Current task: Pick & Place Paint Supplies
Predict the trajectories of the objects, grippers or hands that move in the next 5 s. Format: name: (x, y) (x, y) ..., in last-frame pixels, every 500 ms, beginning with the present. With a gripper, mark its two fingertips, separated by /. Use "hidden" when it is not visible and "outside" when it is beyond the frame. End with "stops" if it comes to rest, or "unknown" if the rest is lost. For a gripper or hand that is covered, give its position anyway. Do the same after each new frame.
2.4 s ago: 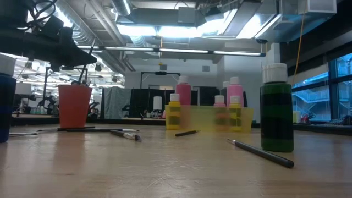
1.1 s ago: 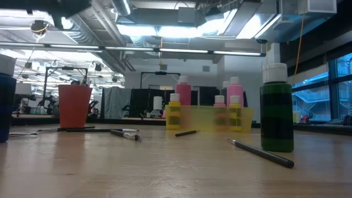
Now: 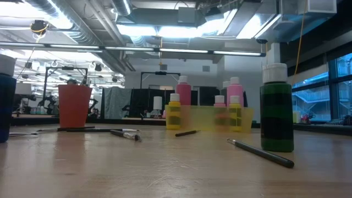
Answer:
robot's left gripper: outside outside outside outside (33, 15)/outside (23, 55)/outside (18, 80)/outside (14, 91)/outside (21, 100)/outside (25, 109)/outside (16, 109)/outside

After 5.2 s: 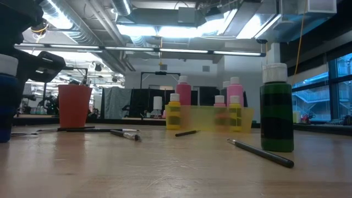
blue paint bottle: (3, 99) (4, 89) (34, 48) (108, 0) (131, 0) (154, 1) (165, 4) (160, 9) (160, 11) stops
robot's left gripper: (10, 109)/outside (4, 104)/outside (40, 61)/(19, 56) outside outside outside (168, 2)/outside (162, 10)/(161, 3) (163, 13)/(163, 6) stops
robot's right gripper: outside outside outside outside outside outside outside outside stops

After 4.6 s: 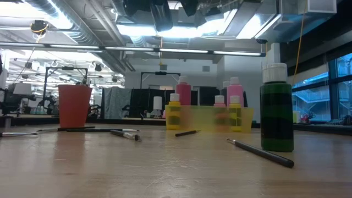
blue paint bottle: (161, 11) (161, 12) (161, 13) (163, 15) (178, 18) (209, 11) (221, 12) (216, 31) (209, 57) (204, 72) (201, 74)
robot's left gripper: (164, 12)/(164, 4) (163, 13)/(163, 5) (162, 15)/(162, 7) (163, 13)/(162, 5) (159, 2)/outside outside (115, 7)/(115, 1) (92, 7)/(92, 3) (89, 3)/outside (89, 3)/outside (92, 11)/(95, 6)
robot's right gripper: outside outside/(151, 1) outside/(151, 2) outside outside/(174, 6) outside/(202, 0) outside (210, 28)/(212, 32) (205, 57)/(209, 60) (200, 65)/(204, 68) (202, 62)/(206, 64)

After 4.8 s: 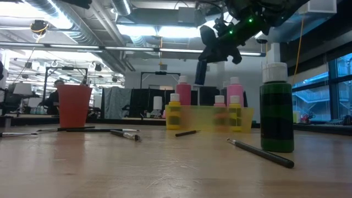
blue paint bottle: (201, 70) (202, 80) (201, 85) (197, 75) (196, 73) (195, 73) (196, 78) (190, 92) (191, 97) (192, 101) (190, 107)
robot's left gripper: (91, 9)/(92, 4) (95, 7)/(97, 2) (95, 8)/(97, 2) (95, 8)/(97, 2) (95, 8)/(97, 2) (95, 8)/(97, 2) (95, 7)/(97, 0) (95, 7)/outside (95, 7)/(97, 0) (96, 7)/(98, 1) (98, 3)/outside
robot's right gripper: (199, 60)/(203, 62) (199, 72)/(204, 74) (198, 77)/(202, 79) (195, 70)/(199, 71) (202, 47)/(206, 48) (199, 53)/(204, 55) (191, 66)/(195, 68) (185, 79)/(190, 80) (187, 86)/(192, 87) (188, 88)/(193, 90) (186, 94)/(191, 95)

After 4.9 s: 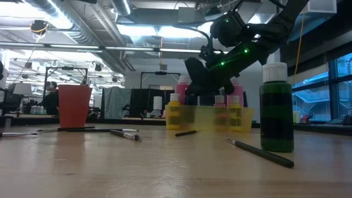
blue paint bottle: (190, 106) (188, 111) (188, 112) (187, 111) (186, 111) (186, 112) (186, 112) stops
robot's right gripper: (186, 94)/(191, 95) (184, 98)/(188, 99) (183, 100)/(187, 101) (184, 98)/(189, 99) (182, 97)/(188, 100) (182, 98)/(188, 100) (182, 97)/(188, 99) (184, 90)/(191, 93) (182, 88)/(191, 92) (186, 68)/(192, 70) (221, 62)/(225, 69)

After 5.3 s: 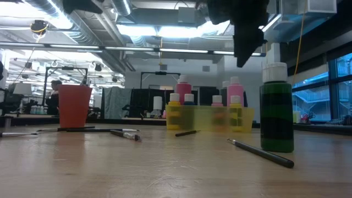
black paintbrush with wide silver ferrule: (125, 135) (125, 135) (125, 135) (125, 135) (125, 135) (125, 135) (125, 135) (126, 135) (126, 134) (126, 134) (124, 120)
robot's left gripper: (103, 13)/(104, 3) outside outside (132, 22)/(115, 18) (140, 77)/(118, 81) (131, 114)/(104, 117) (147, 132)/(121, 135) (144, 141)/(118, 145) (137, 154)/(120, 157) (134, 155)/(129, 156) (132, 149)/(132, 149)
robot's right gripper: (236, 58)/(239, 67) (231, 53)/(238, 63) outside outside outside outside outside outside outside outside outside

